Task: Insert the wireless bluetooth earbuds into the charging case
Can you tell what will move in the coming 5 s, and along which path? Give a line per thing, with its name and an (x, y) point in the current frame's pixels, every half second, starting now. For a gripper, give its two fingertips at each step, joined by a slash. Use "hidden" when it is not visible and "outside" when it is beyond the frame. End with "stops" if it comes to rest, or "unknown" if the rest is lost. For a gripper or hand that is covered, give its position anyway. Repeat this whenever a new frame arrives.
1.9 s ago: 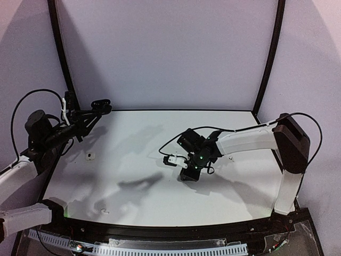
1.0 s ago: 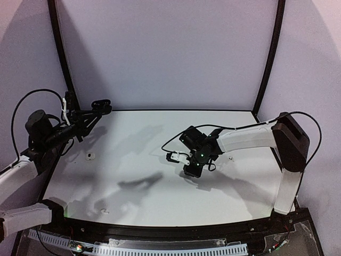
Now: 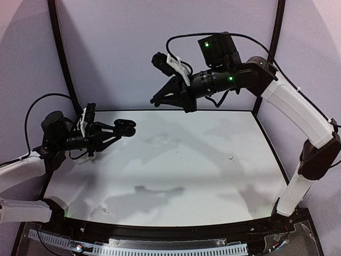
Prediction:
black charging case: (125, 128) (137, 134) (140, 138) (139, 139) (139, 138) (138, 136) (138, 135) (137, 133) (136, 130) (132, 122) (128, 111)
black earbud: (155, 105) (127, 125) hidden hidden hidden hidden hidden hidden (140, 131) hidden hidden
left gripper: (119, 129)/(122, 134) (130, 133)/(133, 140) (132, 137)/(135, 145) (132, 136)/(135, 145) (131, 136)/(134, 144) (131, 134)/(134, 142) (131, 133)/(134, 141) (130, 131)/(134, 139) (129, 129)/(132, 137) (125, 121)/(129, 128) (121, 111)/(125, 117)
right gripper: (152, 101)/(157, 105) (125, 123)/(129, 127) (127, 133)/(131, 136) (128, 134)/(132, 138) (127, 134)/(131, 138) (128, 130)/(130, 137) (128, 126)/(129, 136) (128, 115)/(128, 128) (147, 86)/(139, 95) (146, 97)/(139, 107) (150, 98)/(143, 110)

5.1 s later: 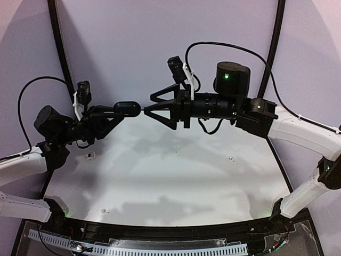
black charging case: (127, 109) (127, 109) (139, 103) (178, 106) (209, 125) (209, 129) (210, 132) stops
left gripper: (120, 109)/(124, 114) (120, 109)/(124, 114) (121, 105)/(124, 114) (120, 102)/(126, 114) (120, 108)/(131, 118) (122, 109)/(133, 119) (124, 110)/(135, 120) (122, 109)/(135, 118) (99, 134)/(108, 140) (83, 155)/(85, 161) (86, 153)/(87, 161)
right gripper: (151, 98)/(144, 110) (132, 101)/(129, 111) (142, 99)/(139, 105) (180, 104)/(178, 108) (211, 122)/(209, 125) (211, 126)/(210, 129) (211, 128)/(212, 132) (213, 121)/(221, 125) (201, 114)/(213, 120) (185, 114)/(198, 123) (175, 119)/(190, 128)

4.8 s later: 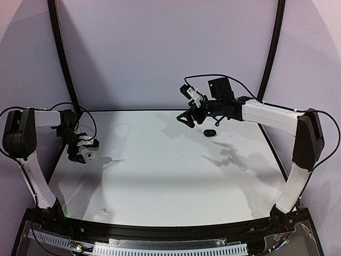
white charging case: (90, 156) (91, 156) (95, 153) (128, 116) (142, 107) (142, 107) (154, 103) (162, 95) (156, 94) (154, 94) (153, 94)
left gripper: (85, 154)/(85, 162) (88, 152)/(88, 161) (94, 150)/(93, 158) (128, 110)/(127, 122) (141, 101)/(139, 114) (142, 99)/(140, 117) (141, 96)/(147, 119) (140, 101)/(140, 112) (147, 100)/(146, 108) (148, 99)/(149, 105) (148, 98)/(149, 105)
right gripper: (177, 118)/(192, 127) (173, 121)/(188, 129) (172, 116)/(185, 125) (168, 88)/(159, 94) (148, 101)/(142, 105) (147, 105)/(144, 110) (157, 102)/(154, 106) (166, 93)/(162, 100) (160, 92)/(156, 99) (158, 92)/(154, 99) (157, 91)/(153, 99)

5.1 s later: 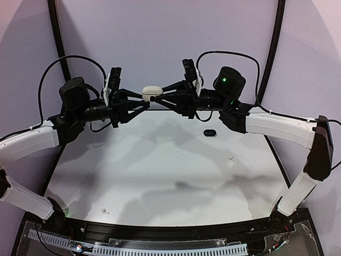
white charging case: (152, 94) (152, 94) (151, 95) (151, 96) (152, 98) (152, 101) (152, 102) (152, 102) (151, 100) (151, 103) (150, 106)
left gripper: (148, 98)/(149, 105) (147, 98)/(148, 105) (147, 98)/(148, 105) (147, 98)/(149, 105) (147, 98)/(150, 105) (147, 101)/(152, 106) (147, 102)/(152, 107) (147, 101)/(151, 106) (147, 100)/(151, 105) (146, 102)/(150, 108) (146, 105)/(149, 112)
right gripper: (157, 91)/(152, 99) (156, 92)/(152, 99) (156, 92)/(151, 100) (156, 93)/(151, 101) (157, 92)/(153, 101) (159, 90)/(157, 102) (159, 92)/(158, 103) (157, 96)/(157, 105) (156, 94)/(156, 105) (154, 95)/(153, 107) (152, 96)/(152, 108)

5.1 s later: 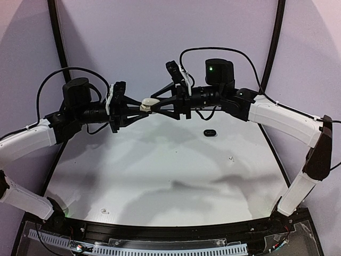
white charging case: (150, 106) (150, 109) (152, 113) (152, 116) (150, 121) (148, 120) (147, 119) (147, 119) (146, 116) (145, 111) (140, 103)
white earbud: (231, 158) (231, 158) (231, 158) (231, 158) (231, 158) (231, 158) (231, 158) (231, 158) (225, 143) (218, 125) (184, 103)
left gripper: (146, 105)/(149, 113) (147, 108)/(150, 116) (148, 113)/(151, 120) (148, 116)/(151, 123) (146, 121)/(150, 127) (144, 121)/(148, 127) (143, 121)/(147, 126) (143, 121)/(147, 127) (142, 118)/(147, 123) (141, 113)/(146, 119) (137, 106)/(143, 110)
right gripper: (151, 97)/(151, 108) (151, 97)/(152, 108) (153, 93)/(153, 104) (172, 96)/(170, 107) (215, 109)/(213, 117) (225, 141)/(226, 144) (229, 159)/(232, 159) (228, 157)/(230, 158) (222, 141)/(225, 142) (216, 122)/(219, 124) (184, 98)/(184, 101)

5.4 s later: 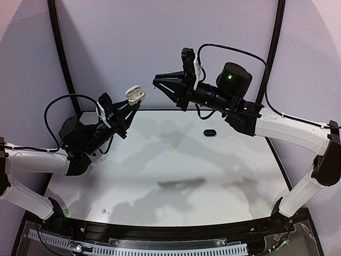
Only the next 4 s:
white earbud: (155, 85) (149, 86) (143, 88) (139, 89) (136, 89) (135, 89) stops
right gripper: (156, 77)/(154, 82) (150, 80)/(148, 85) (143, 83)/(141, 89) (139, 84)/(138, 90) (137, 84)/(135, 90) (135, 84)/(134, 90) stops

